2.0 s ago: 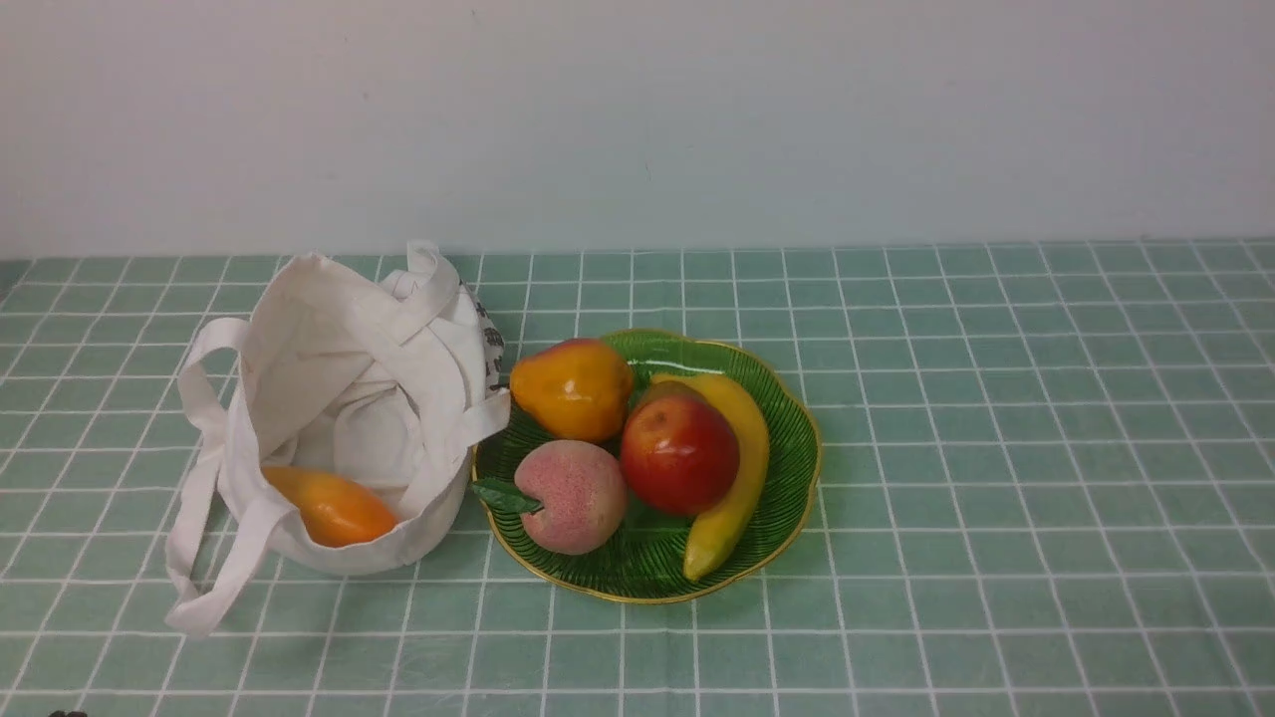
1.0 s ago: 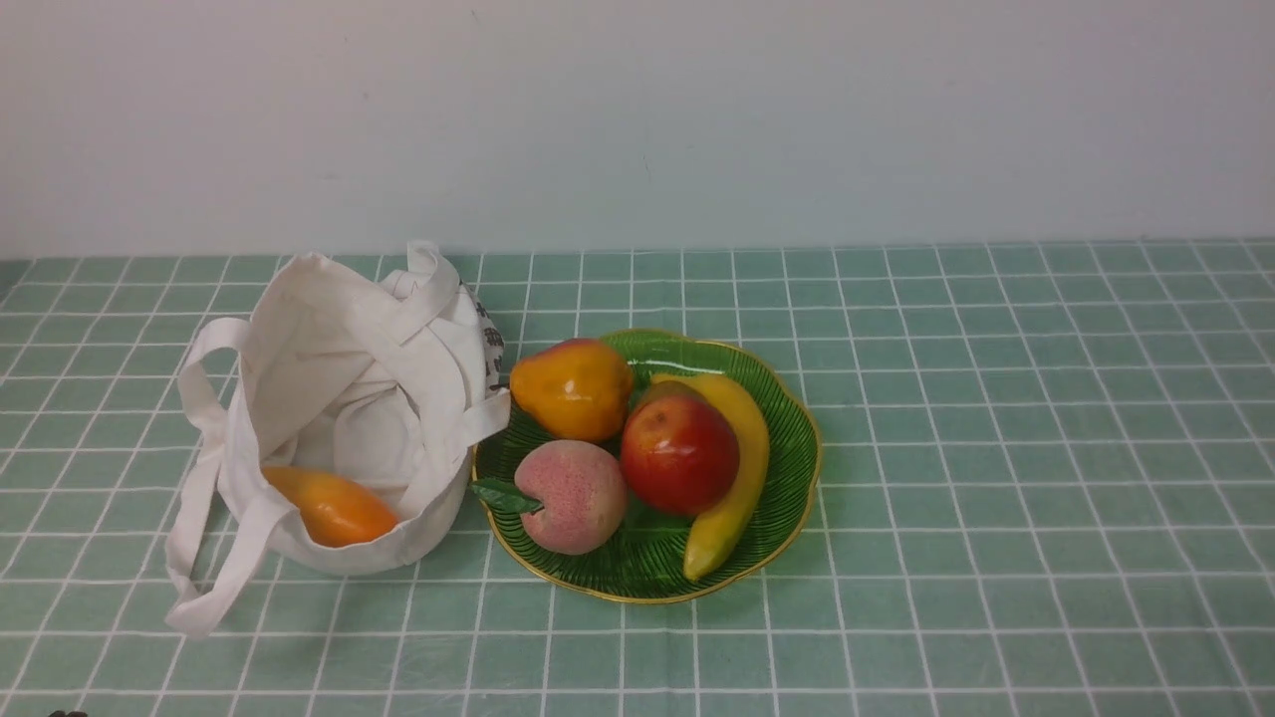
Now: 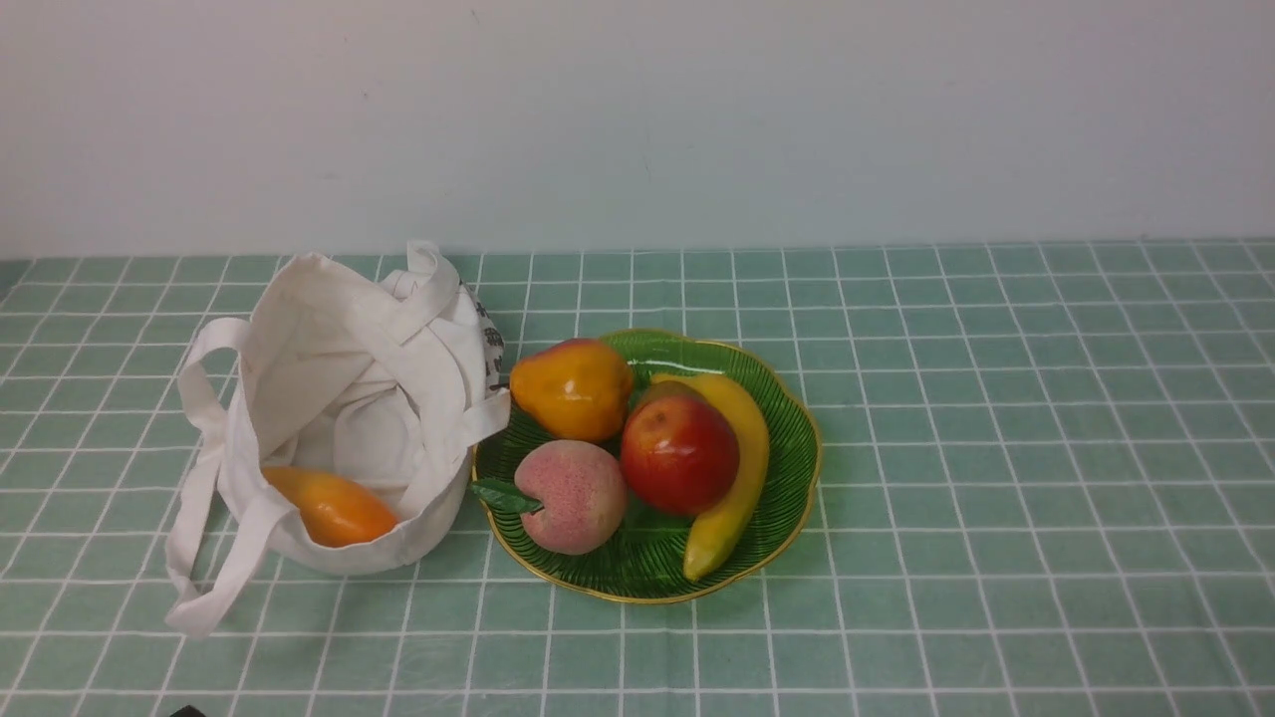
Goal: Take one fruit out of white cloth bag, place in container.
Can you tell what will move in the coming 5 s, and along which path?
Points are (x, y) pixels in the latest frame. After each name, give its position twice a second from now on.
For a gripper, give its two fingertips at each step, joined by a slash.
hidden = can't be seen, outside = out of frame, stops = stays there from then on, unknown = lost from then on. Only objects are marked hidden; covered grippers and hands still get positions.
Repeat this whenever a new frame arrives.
orange mango: (327, 504) (327, 504) (327, 504) (327, 504) (320, 504) (305, 504) (291, 506) (295, 482) (313, 386) (548, 293) (608, 370)
white cloth bag: (347, 416) (347, 416) (347, 416) (347, 416) (344, 420) (337, 428) (327, 436) (331, 428) stops
robot's left gripper: outside (181, 672)/(181, 672) (337, 507)/(337, 507) (351, 447)/(354, 446) (306, 498)/(375, 472) (262, 531)/(347, 488) (279, 555)/(355, 507) (268, 510)/(345, 475) (290, 408)/(371, 373) (527, 329)/(601, 331) (581, 393)/(646, 420)

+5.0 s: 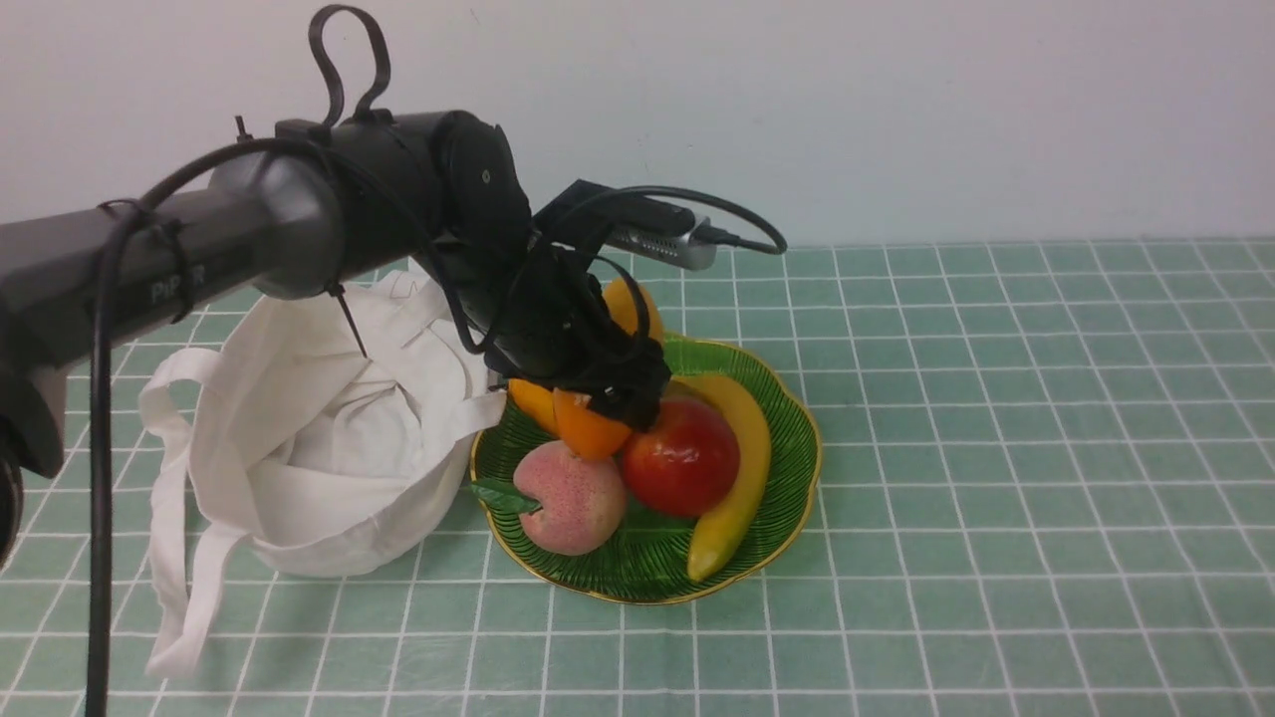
orange mango: (608, 370) (623, 397) (638, 423) (647, 438) stops
red apple: (679, 456) (659, 486) (638, 516) (626, 534) stops
pink peach with leaf: (568, 496) (554, 485) (540, 474) (532, 468) stops
robot's left gripper: (581, 393)/(646, 420) (573, 362)/(659, 395) (532, 291)/(552, 298) (466, 176)/(466, 176) (291, 411)/(291, 411) (239, 596)/(239, 596) (237, 599)/(237, 599) (36, 650)/(36, 650) outside outside outside

